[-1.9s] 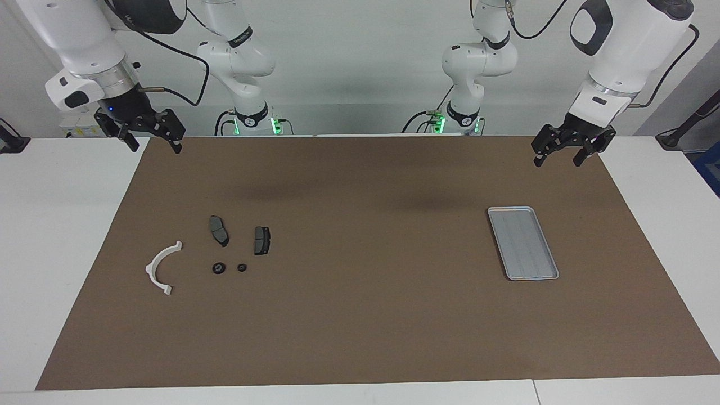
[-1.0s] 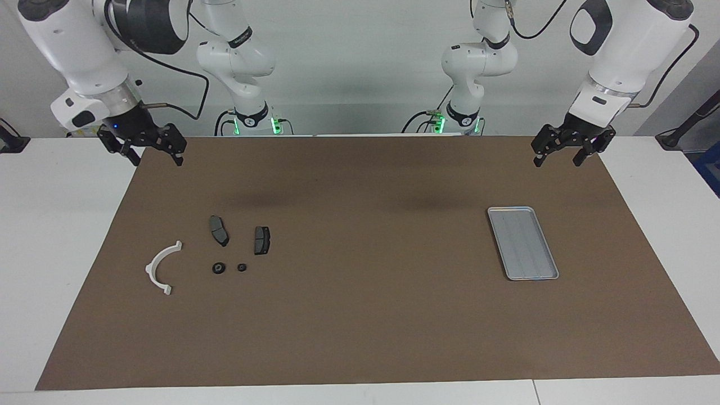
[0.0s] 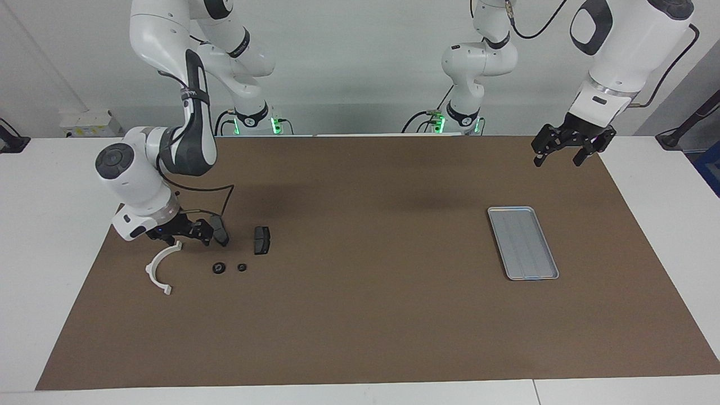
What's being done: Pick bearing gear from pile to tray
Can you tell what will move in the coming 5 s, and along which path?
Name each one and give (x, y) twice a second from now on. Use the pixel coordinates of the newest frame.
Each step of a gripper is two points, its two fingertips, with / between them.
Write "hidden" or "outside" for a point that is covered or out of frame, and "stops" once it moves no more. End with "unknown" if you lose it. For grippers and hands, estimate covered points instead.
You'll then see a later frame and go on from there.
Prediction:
larger black bearing gear: (218, 268) (218, 268) (218, 268) (218, 268) (218, 268) (218, 268) (217, 268) (230, 259) (287, 232) (355, 210) (366, 221)
robot's right gripper: (173, 242)/(206, 242) (197, 255)/(229, 254) (198, 255)/(229, 255) (197, 260)/(229, 259) (199, 263)/(230, 262) (201, 265)/(230, 264) (208, 268)/(223, 268) (219, 263)/(231, 263) (281, 228)/(294, 230) (358, 204)/(369, 207) (361, 222)/(372, 224)

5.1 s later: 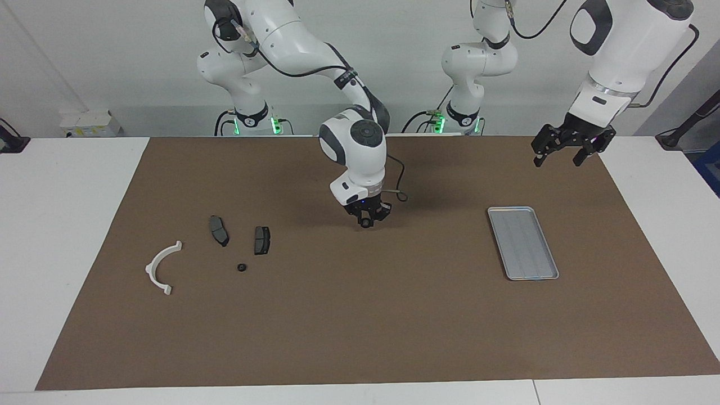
robot's left gripper: (540, 164)/(576, 163) (540, 164)/(576, 163) (540, 164)/(576, 163) (538, 166)/(572, 161) (478, 178)/(510, 170) (404, 216)/(432, 206) (356, 235)/(382, 223) (354, 237)/(378, 225) (350, 235)/(374, 222) (351, 234)/(373, 223) (358, 233)/(367, 228)
robot's right gripper: (361, 222)/(372, 224) (358, 225)/(369, 228) (357, 227)/(370, 229) (315, 241)/(340, 244) (252, 259)/(279, 258) (231, 264)/(258, 261) (228, 266)/(253, 263) (233, 266)/(251, 264) (243, 263)/(251, 262) (248, 254)/(256, 253) (247, 254)/(256, 254)

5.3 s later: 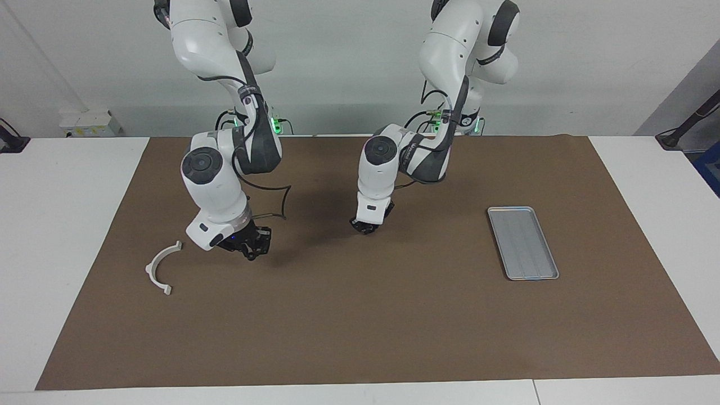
larger black bearing gear: (363, 228) (431, 217) (491, 218) (516, 220) stops
smaller black bearing gear: (251, 256) (300, 242) (352, 226) (367, 226) stops
robot's left gripper: (364, 233)/(373, 228) (431, 221)/(440, 216) (505, 223)/(515, 221) (513, 224)/(524, 223) (514, 228)/(524, 227) (511, 229)/(521, 228) (508, 229)/(524, 227) (480, 233)/(506, 223) (378, 233)/(402, 218) (361, 242)/(384, 228) (355, 240)/(374, 227)
robot's right gripper: (248, 254)/(256, 254) (297, 241)/(305, 241) (361, 215)/(369, 216) (364, 227)/(371, 228) (360, 227)/(373, 229) (342, 234)/(370, 238) (229, 263)/(264, 255) (156, 195)/(196, 187) (153, 158)/(193, 157) stops

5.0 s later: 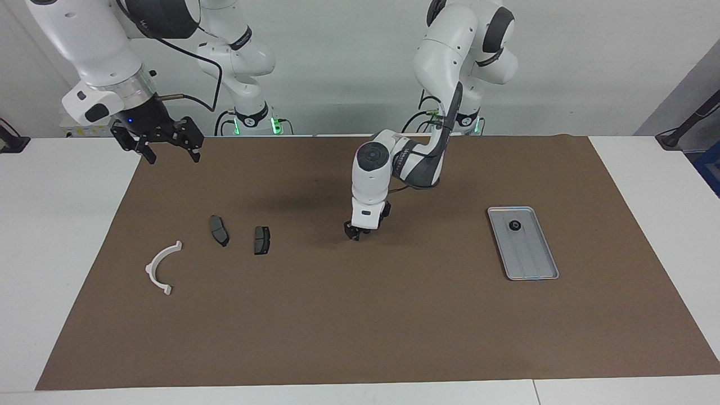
smaller black bearing gear: (367, 230) (375, 235) (422, 240) (497, 244) (521, 247) stops
robot's left gripper: (355, 240)/(374, 227) (363, 237)/(369, 233) (426, 242)/(432, 238) (509, 246)/(516, 244) (523, 250)/(530, 249) (521, 253)/(528, 252) (519, 253)/(527, 252) (515, 253)/(543, 249) (539, 220)/(570, 215) (545, 183)/(577, 178) (543, 182)/(576, 178)

